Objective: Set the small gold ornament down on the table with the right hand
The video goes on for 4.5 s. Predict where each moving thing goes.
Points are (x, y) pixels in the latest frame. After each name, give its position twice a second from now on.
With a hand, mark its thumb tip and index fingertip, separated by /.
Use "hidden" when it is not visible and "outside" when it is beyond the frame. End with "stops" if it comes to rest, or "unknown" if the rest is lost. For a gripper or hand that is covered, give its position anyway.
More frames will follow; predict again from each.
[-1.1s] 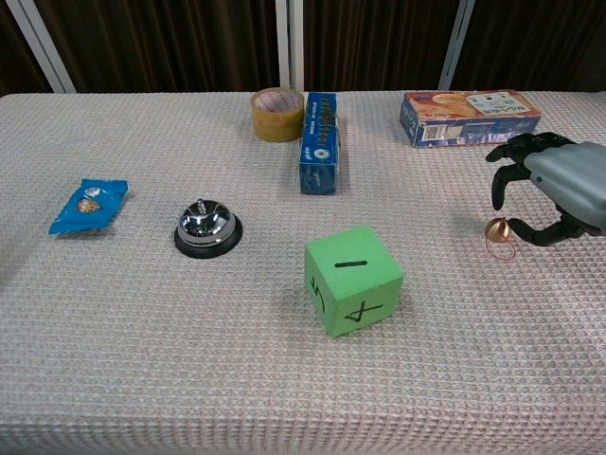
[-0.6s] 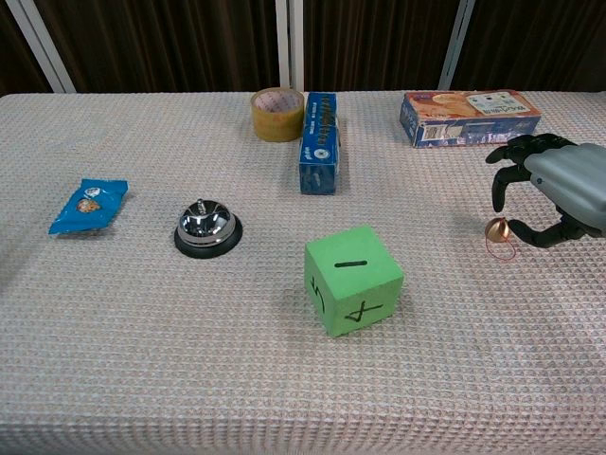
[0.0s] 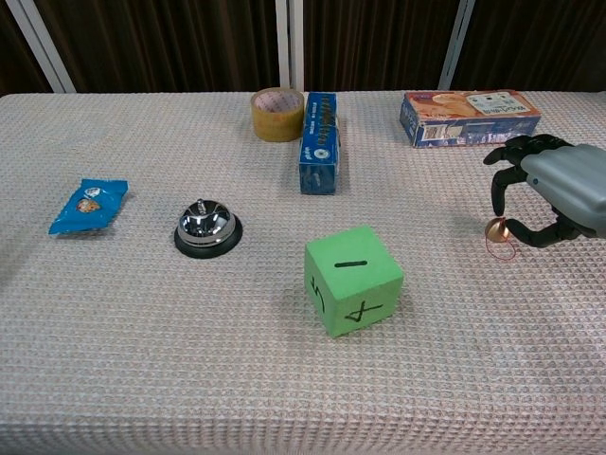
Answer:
small gold bell ornament: (498, 231) (498, 231) (498, 231) (499, 219) (515, 191) (522, 201) (523, 223) (520, 231) stops
right robot hand: (508, 223)/(499, 212) (506, 222)/(499, 215) (506, 222)/(500, 216) (508, 209)/(501, 205) (519, 181)/(512, 178) (533, 191)/(526, 187) (534, 213)/(527, 209) (531, 225)/(521, 214) (533, 236)/(508, 201) outside

